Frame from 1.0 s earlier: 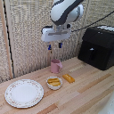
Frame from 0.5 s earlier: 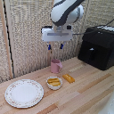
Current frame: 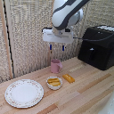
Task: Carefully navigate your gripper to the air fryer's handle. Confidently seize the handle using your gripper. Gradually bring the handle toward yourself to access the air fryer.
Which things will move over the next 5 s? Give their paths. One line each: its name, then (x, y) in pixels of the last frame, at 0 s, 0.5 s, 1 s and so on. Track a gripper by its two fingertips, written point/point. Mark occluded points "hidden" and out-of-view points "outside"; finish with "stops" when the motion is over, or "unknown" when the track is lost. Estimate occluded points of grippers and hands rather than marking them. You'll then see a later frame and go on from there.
gripper: (63, 50)/(52, 49) (66, 52)/(57, 50) (71, 55)/(63, 52) (79, 53)/(72, 50) (86, 52)/(79, 49) (92, 52)/(85, 49) (96, 52)/(88, 50) (98, 53)/(90, 51) (95, 55)/(89, 53) (94, 55)/(91, 54) (92, 57)/(89, 56)

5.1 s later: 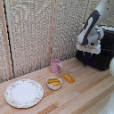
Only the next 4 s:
black air fryer basket: (93, 55) (92, 56) (91, 57) (91, 57) (90, 58) (90, 58) (90, 58) (89, 59) (88, 60)
gripper: (92, 57)/(88, 57) (91, 57)/(87, 57) (89, 58)/(85, 57) (88, 58)/(84, 57) (87, 58)/(83, 58) (86, 59)/(83, 58) (86, 59)/(82, 58) (85, 60)/(81, 59) (83, 61)/(79, 60)

